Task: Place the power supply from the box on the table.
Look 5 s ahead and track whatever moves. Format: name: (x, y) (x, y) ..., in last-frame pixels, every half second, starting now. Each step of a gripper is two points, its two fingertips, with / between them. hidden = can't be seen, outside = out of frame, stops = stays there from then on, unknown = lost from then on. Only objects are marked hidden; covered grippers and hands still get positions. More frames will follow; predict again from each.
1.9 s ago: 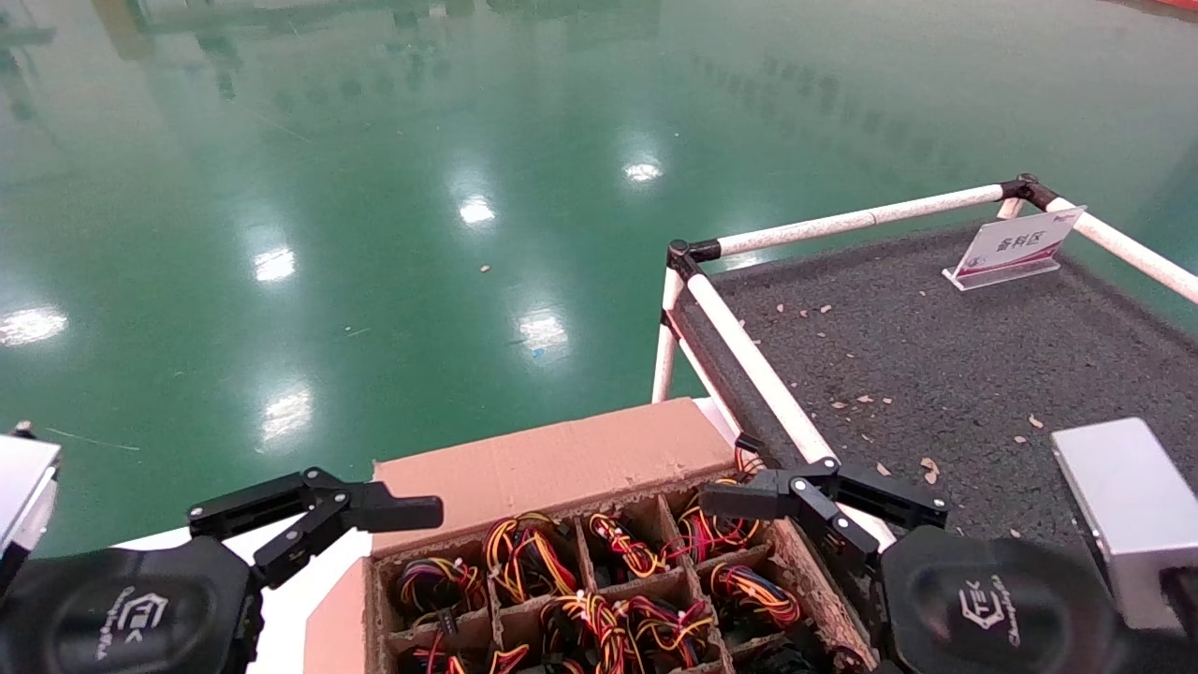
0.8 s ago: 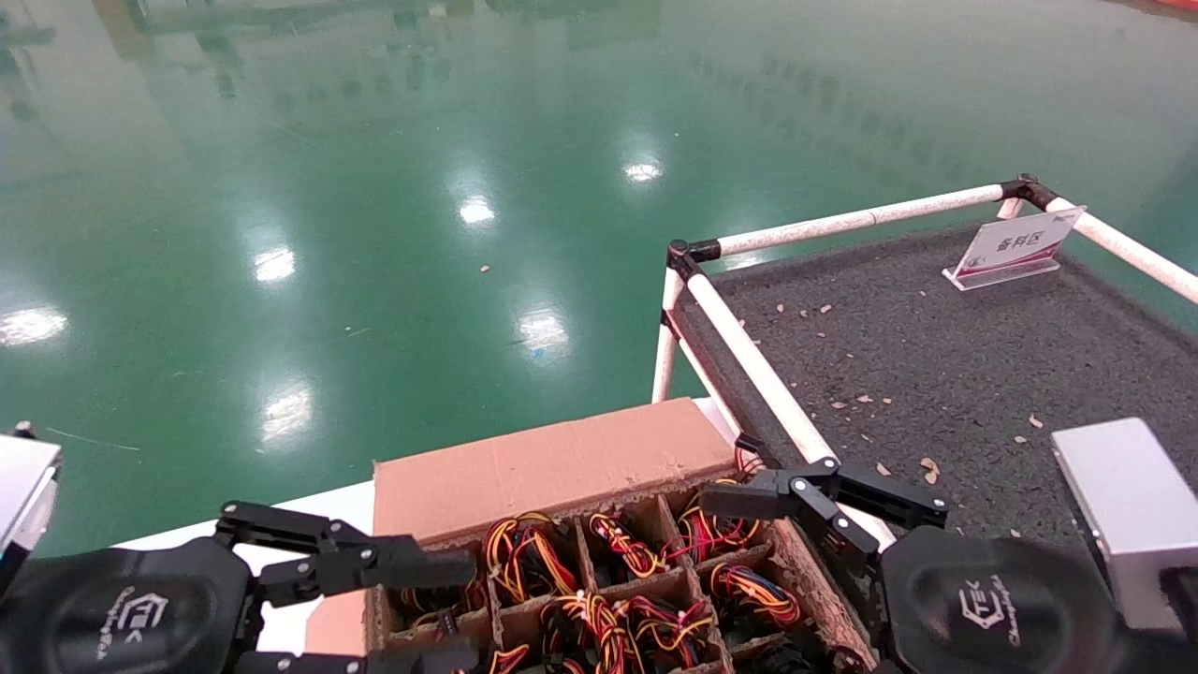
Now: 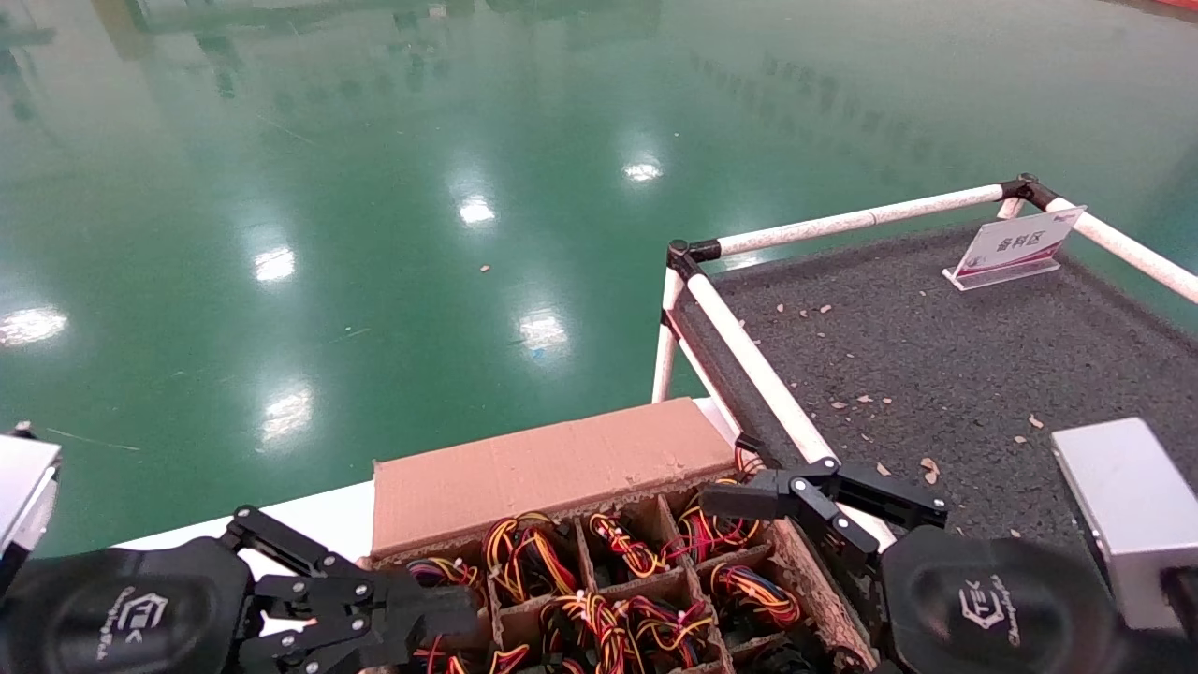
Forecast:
silver power supply with colored cables: (747, 633) (747, 633) (747, 633) (747, 633) (747, 633) (747, 630) (747, 622) (747, 614) (765, 526) (783, 267) (812, 237)
left gripper: (472, 599)/(474, 618) (472, 582)/(475, 635) (461, 541)/(464, 672) (446, 522)/(451, 672) (438, 511)/(444, 672) stops
right gripper: (704, 498)/(696, 672) (719, 522)/(708, 672) (739, 537)/(711, 652) (744, 550)/(718, 656) (745, 559)/(724, 647) (742, 557)/(727, 617) (739, 547)/(729, 588) (737, 536)/(731, 558) (774, 369)/(768, 382) (834, 103)/(829, 113) (837, 92)/(829, 103)

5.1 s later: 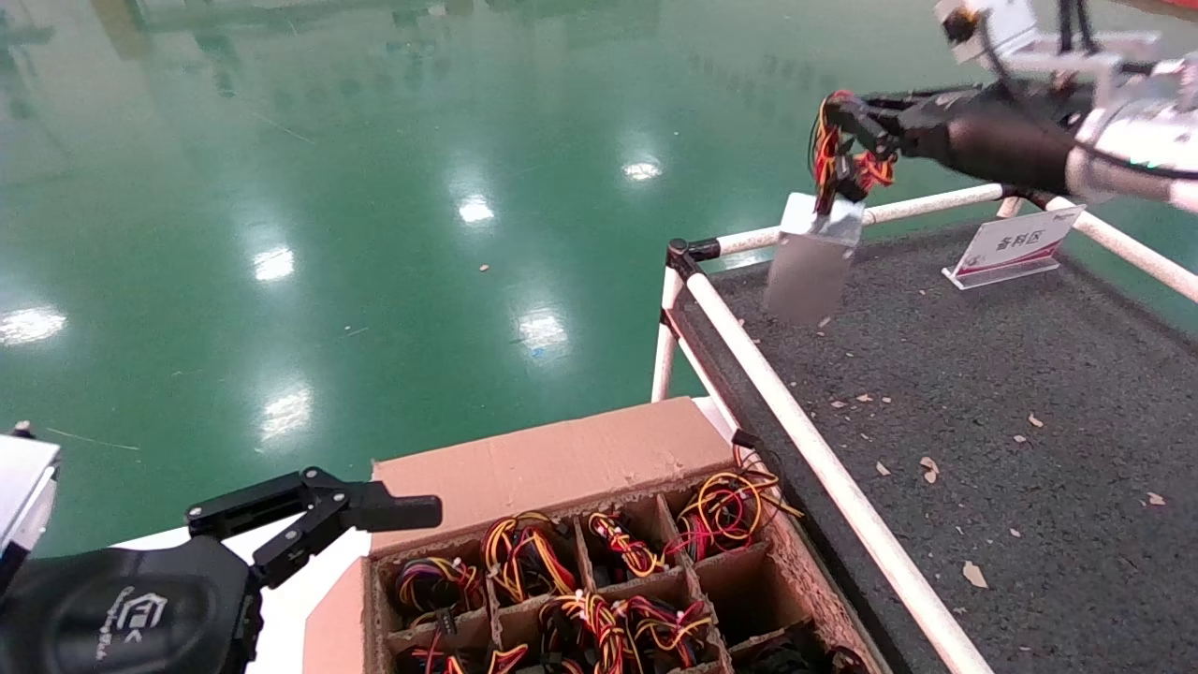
silver power supply with colored cables: (818, 243) (782, 267) (779, 282) (781, 286) stops
right gripper: (835, 103)/(826, 114) (801, 144)/(791, 153) (795, 170)/(784, 177) (803, 180)/(792, 189) (810, 176)/(780, 193) (816, 170)/(762, 195) (822, 163)/(745, 197) (794, 207)/(727, 263) (747, 321)/(699, 433) (715, 446)/(693, 587) (699, 512)/(693, 672)

